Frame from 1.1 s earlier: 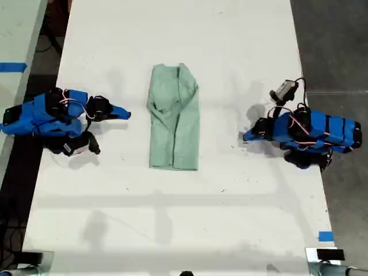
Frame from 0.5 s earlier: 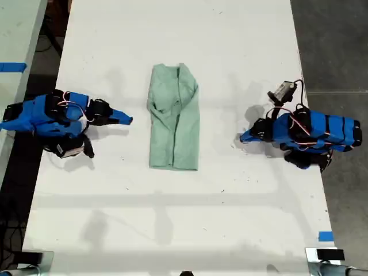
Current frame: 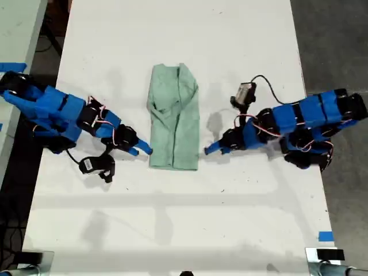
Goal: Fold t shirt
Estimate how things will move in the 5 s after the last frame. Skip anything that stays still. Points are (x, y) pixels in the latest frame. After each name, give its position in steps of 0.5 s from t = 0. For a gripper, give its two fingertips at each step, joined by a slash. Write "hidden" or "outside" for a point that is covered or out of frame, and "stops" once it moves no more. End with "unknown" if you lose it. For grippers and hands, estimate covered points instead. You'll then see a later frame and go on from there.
light green t-shirt: (174, 118) (174, 118) (172, 129) (169, 130) (169, 110) stops
robot's left gripper: (142, 155)/(149, 154) (154, 165)/(160, 164) (161, 168)/(161, 168) (155, 182)/(155, 182) (152, 97)/(157, 95) (133, 56)/(135, 55) (105, 85)/(105, 85) (125, 139)/(125, 139) (118, 153)/(119, 153) stops
robot's right gripper: (219, 150)/(230, 152) (194, 160)/(203, 160) (191, 162)/(192, 162) (181, 164)/(183, 164) (179, 86)/(184, 88) (223, 60)/(226, 62) (240, 117)/(240, 117) (246, 148)/(247, 148) (249, 155)/(253, 154) stops

